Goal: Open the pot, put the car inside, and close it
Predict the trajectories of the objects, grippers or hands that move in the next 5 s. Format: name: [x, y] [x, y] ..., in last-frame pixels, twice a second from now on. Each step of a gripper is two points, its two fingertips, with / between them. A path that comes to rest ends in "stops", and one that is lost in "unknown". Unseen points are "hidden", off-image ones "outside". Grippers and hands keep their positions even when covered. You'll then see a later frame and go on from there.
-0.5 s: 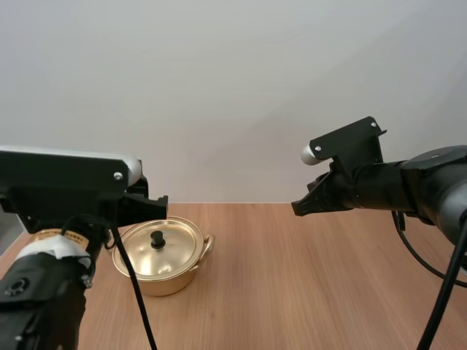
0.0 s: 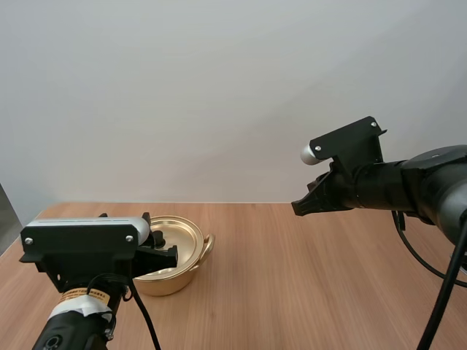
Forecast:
robot's left gripper: [105, 221]/[147, 220] [130, 229]/[130, 229] [134, 241]/[134, 241] [135, 248]/[135, 248] stops
robot's right gripper: [314, 188]/[314, 188] [314, 188]/[314, 188] [314, 188]/[314, 188] [314, 188]/[314, 188] [308, 186]/[308, 186] [286, 146]/[286, 146] [335, 113]/[335, 113] [342, 164]/[342, 164] [349, 161]/[349, 161] [327, 183]/[327, 183] [322, 249]/[322, 249]

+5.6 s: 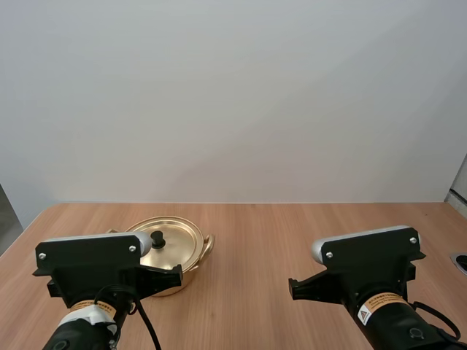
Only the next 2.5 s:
robot's right gripper: [330, 251]/[330, 251] [329, 248]/[329, 248] [324, 258]/[324, 258] [322, 259]/[322, 259] [326, 259]/[326, 259] unknown

